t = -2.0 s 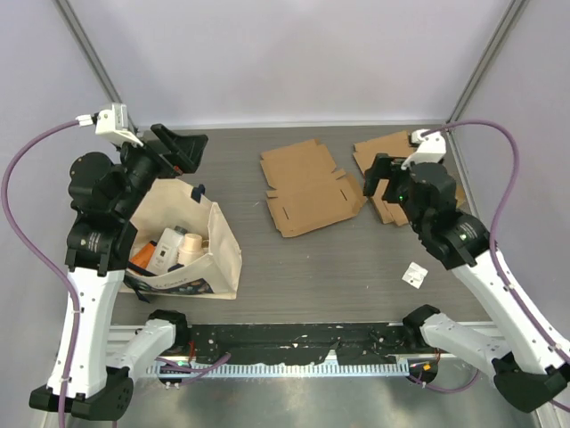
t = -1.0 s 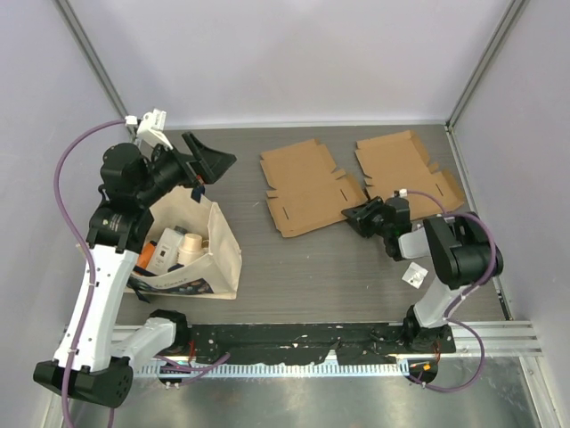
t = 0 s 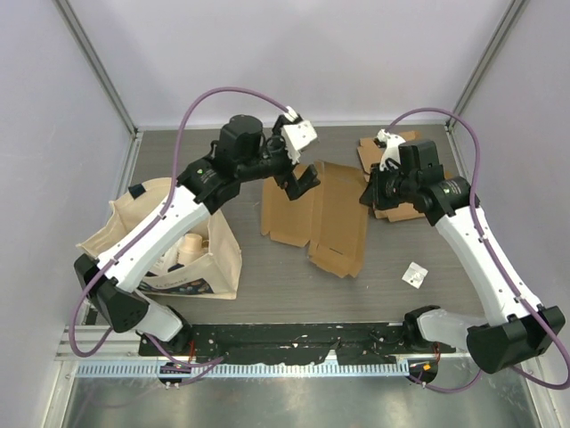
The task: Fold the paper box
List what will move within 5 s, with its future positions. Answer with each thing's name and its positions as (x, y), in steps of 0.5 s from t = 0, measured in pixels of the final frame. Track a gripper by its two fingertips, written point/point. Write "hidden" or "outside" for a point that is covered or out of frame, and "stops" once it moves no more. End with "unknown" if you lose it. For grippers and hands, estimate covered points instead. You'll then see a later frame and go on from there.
brown cardboard box blank: (316, 214) (311, 226) (322, 228) (333, 229) (318, 241) (320, 235) (316, 231) (312, 224) (309, 219) (308, 218) (314, 217)
robot's left gripper: (305, 149)/(322, 182) (334, 164)/(340, 187) (339, 173)/(339, 173) (320, 180)/(320, 180) (293, 190)/(293, 190) (289, 187)/(289, 187) (269, 163)/(281, 172) (299, 151)/(303, 152) (311, 156)/(314, 157) (283, 172)/(296, 175) (246, 175)/(253, 174)
robot's right gripper: (363, 200)/(363, 200) (357, 209)/(358, 209) (361, 200)/(365, 199) (359, 197)/(370, 193) (332, 203)/(337, 198) (326, 195)/(326, 195) (324, 192)/(324, 192) (325, 185)/(325, 184) (321, 183)/(321, 183) (318, 183)/(318, 182) (328, 183)/(328, 183)

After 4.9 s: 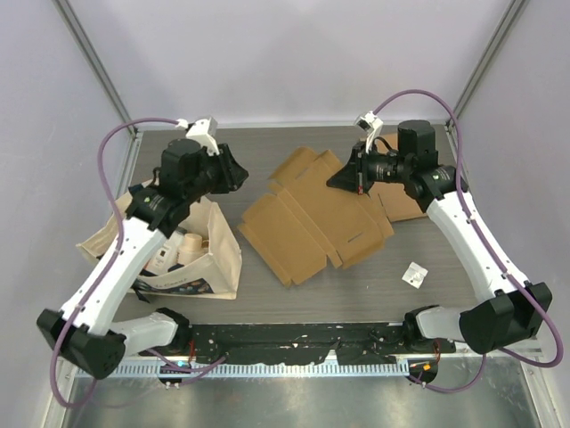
brown cardboard box blank: (314, 217) (314, 218) (321, 229) (328, 240) (327, 248) (326, 249) (323, 247) (318, 244) (317, 243) (318, 243) (321, 240)
robot's left gripper: (239, 173)/(248, 172) (262, 178)/(264, 178) (285, 201)/(288, 201) (274, 206)/(287, 204) (298, 182)/(307, 183) (297, 190)/(305, 193) (301, 194)/(301, 194) (287, 202)/(287, 202) stops
robot's right gripper: (328, 183)/(328, 182) (328, 183)/(329, 183) (329, 180)/(329, 180) (332, 201)/(333, 201) (326, 212)/(326, 211) (323, 210)/(323, 210) (319, 208)/(329, 199) (322, 181)/(349, 190) (321, 192)/(329, 216) (321, 189)/(323, 206) (319, 190)/(320, 198)

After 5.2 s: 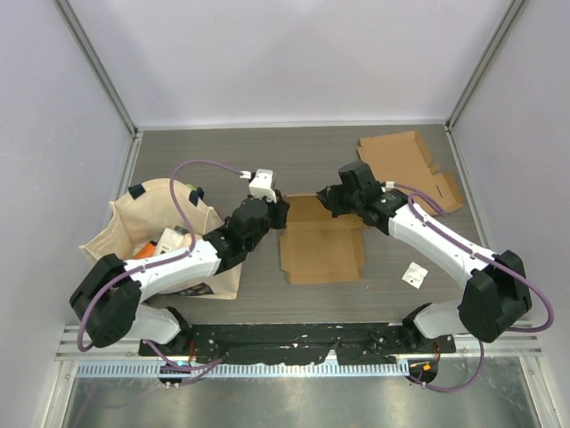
brown cardboard box blank: (322, 239) (324, 240) (328, 235) (329, 232) (332, 231) (332, 231) (340, 238) (339, 236) (338, 233) stops
robot's left gripper: (284, 202)/(289, 203) (283, 201)/(290, 202) (286, 207)/(291, 207) (285, 203)/(290, 204) (271, 196)/(280, 197) (270, 206)/(276, 206) (287, 213)/(293, 214) (287, 210)/(298, 212) (285, 214)/(296, 217) (286, 219)/(298, 222) (290, 214)/(297, 215)

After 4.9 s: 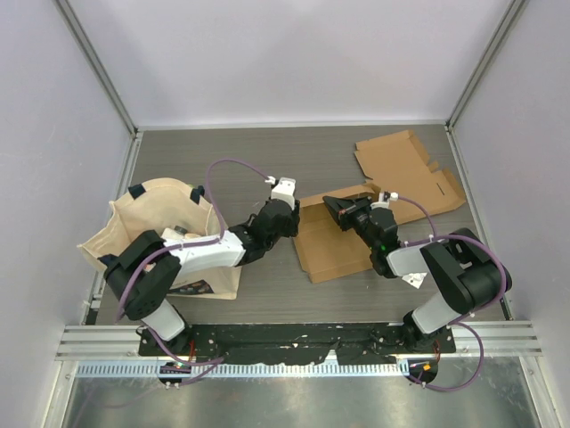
brown cardboard box blank: (336, 233) (329, 232) (326, 233) (322, 235) stops
robot's left gripper: (289, 215)/(298, 217) (291, 207)/(292, 208) (288, 205)/(289, 205) (278, 211)/(279, 211) stops
robot's right gripper: (324, 198)/(324, 199) (322, 199)/(322, 199) (320, 198)/(320, 206) (341, 195)/(362, 202) (342, 203)/(362, 205) (338, 197)/(354, 200) (342, 198)/(343, 199) (360, 219)/(361, 219) (363, 222)/(363, 222) (360, 221)/(361, 221) (348, 217)/(348, 217)

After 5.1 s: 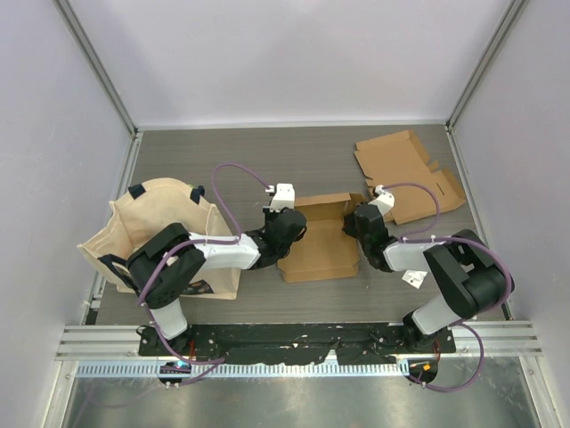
brown cardboard box blank: (320, 237) (318, 238) (318, 238) (318, 239) (318, 239) (316, 239) (315, 238) (310, 230) (303, 213) (303, 209) (298, 215)
robot's left gripper: (279, 214)/(280, 214) (278, 214)/(279, 214) (278, 215)/(279, 215) (278, 215)/(279, 215) (278, 215)/(279, 215) (278, 215)/(279, 215) (277, 216)/(279, 216) (268, 216)/(284, 217) (316, 245)/(316, 245) (332, 244)/(332, 244) (334, 242)/(334, 242)
robot's right gripper: (347, 217)/(347, 217) (346, 222)/(346, 222) (351, 239)/(351, 240) (360, 221)/(374, 226) (359, 211)/(363, 212) (355, 218)/(356, 218) (355, 217)/(356, 217) (356, 215)/(357, 215) (355, 214)/(356, 214) (354, 214)/(355, 214) (344, 215)/(345, 215)

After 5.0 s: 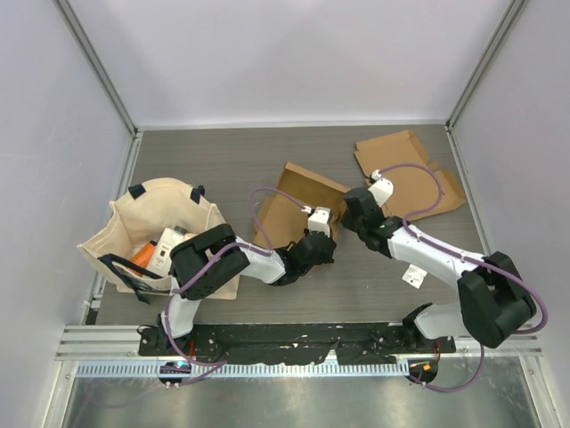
brown cardboard box blank: (299, 212) (288, 242) (285, 240) (282, 238) (283, 238) (284, 236) (284, 236) (284, 236) (283, 236) (282, 235) (281, 241)
robot's left gripper: (334, 242)/(334, 242) (329, 240)/(330, 240) (328, 243)/(328, 243) (316, 235)/(317, 236) (299, 246)/(300, 246) stops
robot's right gripper: (346, 215)/(347, 215) (325, 215)/(342, 221) (345, 205)/(362, 206) (333, 209)/(349, 207) (324, 212)/(338, 206) (308, 215)/(320, 206) (313, 216)/(327, 207) (331, 202)/(343, 196) (315, 212)/(322, 204) (305, 211)/(310, 204) (296, 207)/(297, 206)

